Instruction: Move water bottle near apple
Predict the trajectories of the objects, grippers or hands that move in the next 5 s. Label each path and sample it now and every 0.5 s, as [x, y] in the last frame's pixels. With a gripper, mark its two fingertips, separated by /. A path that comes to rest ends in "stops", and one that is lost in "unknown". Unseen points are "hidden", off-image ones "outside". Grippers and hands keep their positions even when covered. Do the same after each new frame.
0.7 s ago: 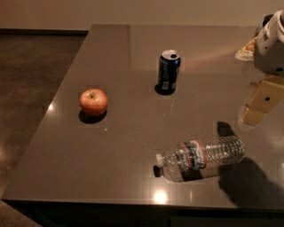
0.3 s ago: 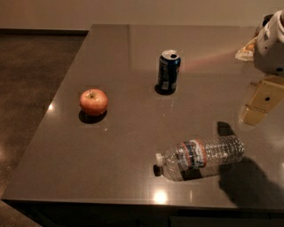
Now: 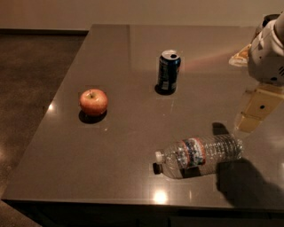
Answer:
clear plastic water bottle: [201, 151] [202, 153] [201, 152] [200, 151] [200, 149] [191, 135] [172, 114] [155, 112] [138, 110] [131, 114] [129, 119]
robot gripper: [231, 62]/[240, 135] [215, 83]/[232, 159] [202, 103]/[226, 178] [194, 120]/[219, 184] [195, 134]/[205, 168] [188, 121]/[194, 151] [171, 101]/[174, 127] [158, 100]/[159, 125] [144, 99]/[143, 122] [138, 103]/[137, 126] [136, 108]/[135, 132]

